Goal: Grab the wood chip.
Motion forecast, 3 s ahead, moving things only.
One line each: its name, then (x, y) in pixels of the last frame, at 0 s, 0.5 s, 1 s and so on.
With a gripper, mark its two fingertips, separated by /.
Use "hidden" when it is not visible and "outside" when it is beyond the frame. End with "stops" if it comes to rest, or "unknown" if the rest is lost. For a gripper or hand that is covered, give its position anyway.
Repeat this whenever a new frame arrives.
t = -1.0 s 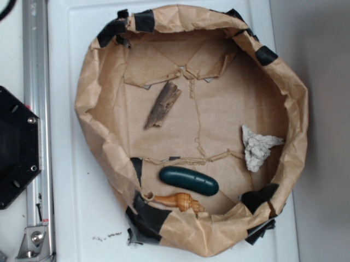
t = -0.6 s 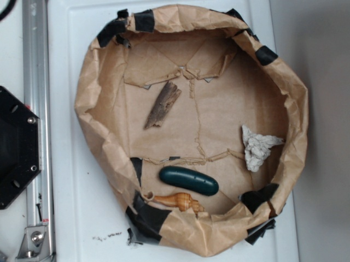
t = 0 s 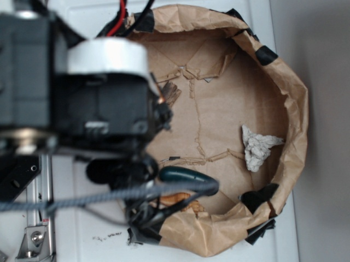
brown wood chip: (163, 105) hidden (163, 105) (160, 96) (163, 95) stops
black robot gripper: (137, 194)/(131, 90) (171, 161)/(158, 88) (166, 127)/(153, 71) (175, 127)/(167, 71) (182, 119)/(175, 75) (178, 106)/(175, 85) (181, 105)/(178, 87)

